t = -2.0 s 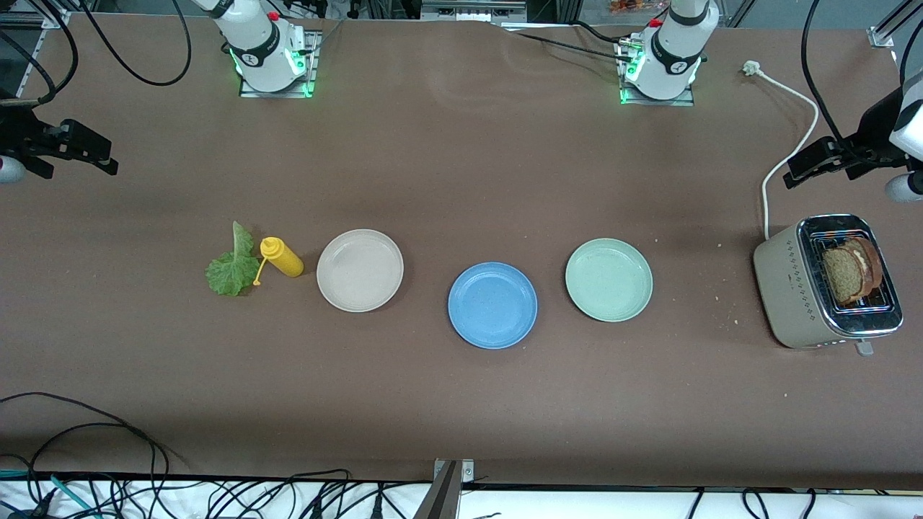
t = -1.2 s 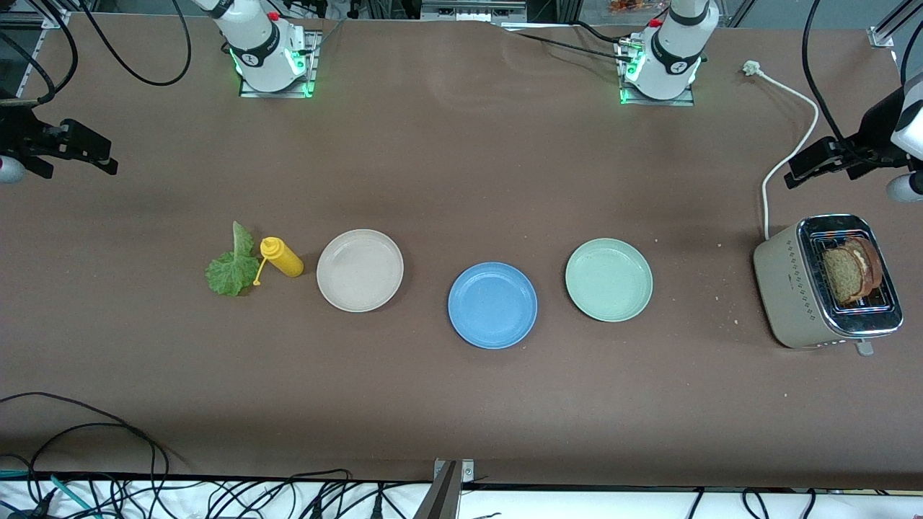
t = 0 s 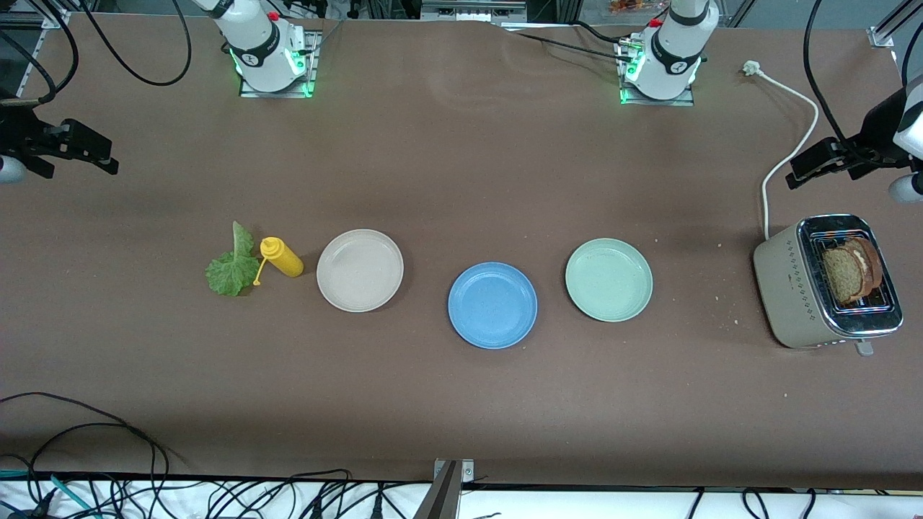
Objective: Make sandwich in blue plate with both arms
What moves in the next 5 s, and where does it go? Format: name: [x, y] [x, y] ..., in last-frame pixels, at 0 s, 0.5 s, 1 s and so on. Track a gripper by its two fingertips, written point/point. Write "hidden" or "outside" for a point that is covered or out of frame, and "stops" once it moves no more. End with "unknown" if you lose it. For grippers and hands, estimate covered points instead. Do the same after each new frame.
robot's left gripper: [790, 182]/[847, 174] [790, 182]/[847, 174] [790, 182]/[847, 174] [790, 182]/[847, 174] [789, 182]/[846, 174] [789, 182]/[846, 174] [789, 182]/[846, 174] [789, 182]/[846, 174] [789, 182]/[846, 174] [815, 188]/[870, 176] [828, 218]/[877, 202]

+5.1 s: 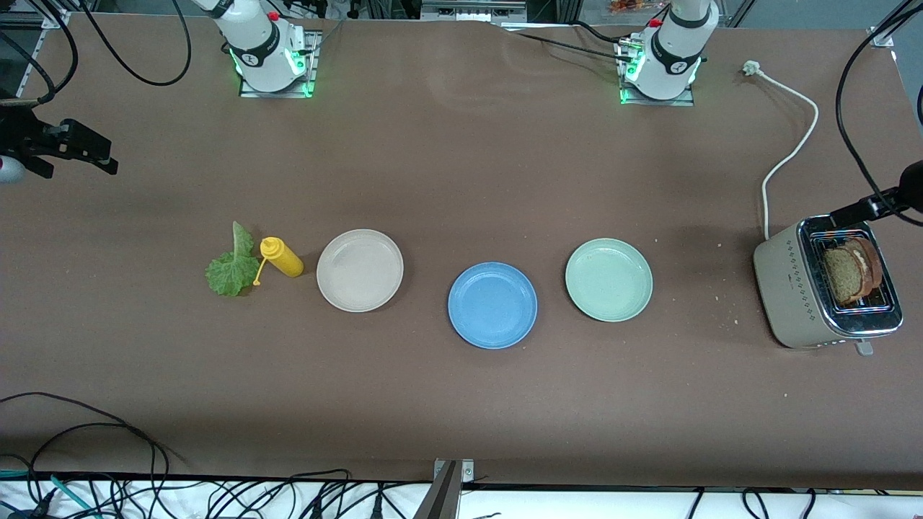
robot's left gripper: [826, 222]/[875, 206] [817, 235]/[868, 222] [817, 252]/[865, 239] [839, 271]/[888, 263] [833, 274]/[881, 267] [825, 276]/[871, 270] [823, 283]/[872, 278] [825, 283]/[874, 278] [828, 282]/[877, 277] [824, 282]/[861, 278] [841, 282]/[848, 281]

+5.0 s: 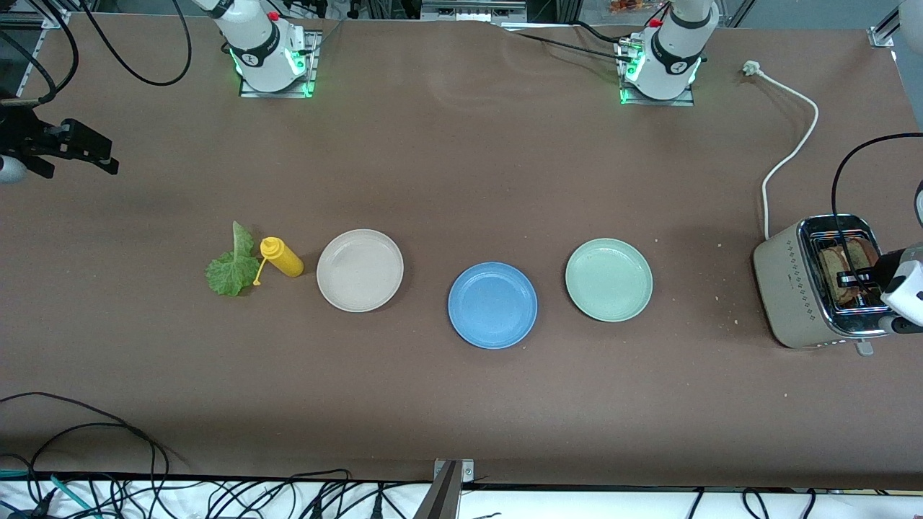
light brown bread slice: [835, 275] [865, 254] [908, 201] [891, 209] [827, 246] [724, 253] [618, 260] [528, 272] [486, 278] [485, 290] [484, 291]
robot's left gripper: [840, 282]/[848, 281] [880, 258]/[888, 258] outside outside [847, 248]/[852, 248] [742, 253]/[747, 254] [622, 258]/[625, 258] [536, 274]/[539, 273] [498, 278]/[501, 277] [494, 288]/[497, 287] [493, 288]/[496, 288]

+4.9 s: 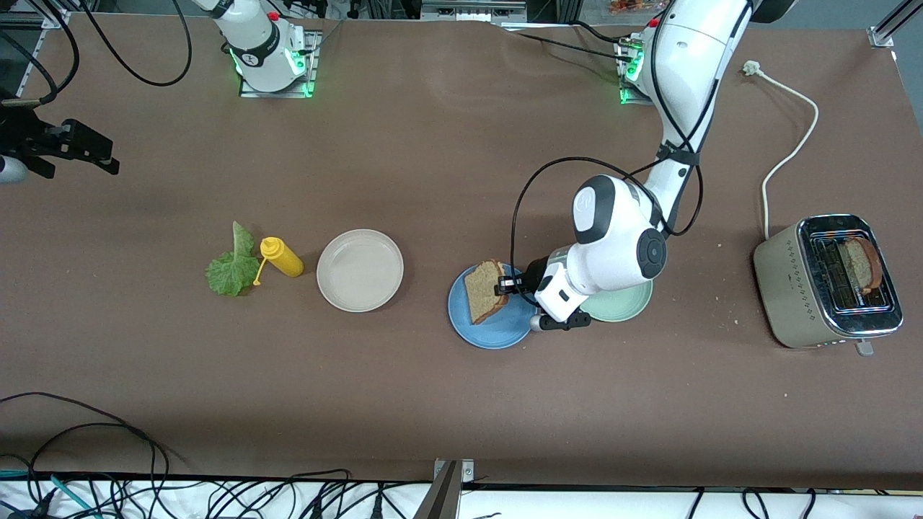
green lettuce leaf: [234, 267] [234, 267] [234, 267] [234, 267] [234, 267] [234, 267] [234, 267] [234, 267] [231, 268] [216, 276] [201, 284]
robot's left gripper: [495, 289]/[498, 289] [493, 289]/[496, 289] [492, 293]/[501, 292] [507, 308]/[539, 307] [532, 308]/[563, 307] [594, 306]/[625, 304] [679, 306]/[709, 302] [735, 255]/[780, 259] [780, 182]/[841, 186] [786, 154]/[849, 153] [800, 156]/[864, 152]
robot's right gripper: [54, 172]/[114, 169] [54, 172]/[114, 169] [54, 172]/[114, 169] [54, 172]/[114, 169] [54, 171]/[113, 168] [56, 170]/[115, 167] [92, 200]/[145, 197] [165, 246]/[209, 243] [211, 240]/[247, 239] [225, 243]/[242, 243] [221, 258]/[222, 258]

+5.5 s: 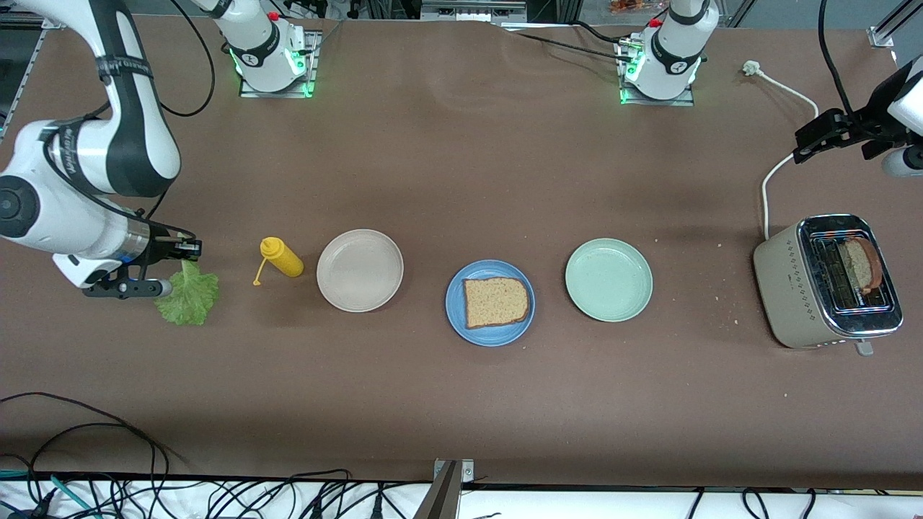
green lettuce leaf: [187, 291] [250, 284] [363, 277] [421, 281] [479, 285] [492, 292] stops
robot's right gripper: [191, 256]/[193, 256] [260, 247]/[262, 248] [388, 244]/[389, 245] [482, 270]/[483, 271] [505, 267]/[507, 270] [504, 274]/[520, 289] [468, 271]/[497, 294] [401, 253]/[441, 269] [315, 242]/[363, 243] [219, 222]/[265, 209] [182, 221]/[215, 196]

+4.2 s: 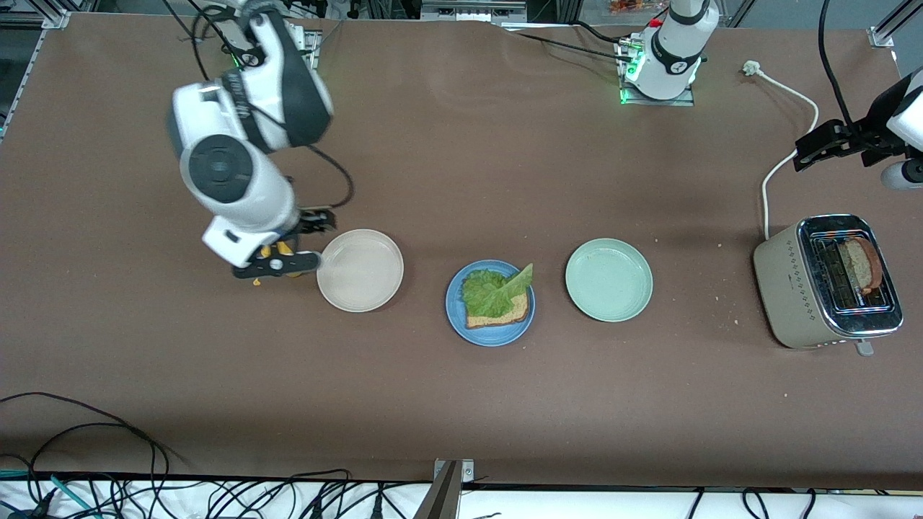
robot's right gripper: [272, 237]/[321, 232] [194, 219]/[236, 201] [184, 227]/[209, 197] [223, 253]/[233, 216] [247, 267]/[251, 228] [264, 270]/[266, 231] [276, 269]/[276, 230] [286, 257]/[286, 241] [291, 253]/[291, 246] [302, 265]/[304, 258] [357, 270]/[360, 262]

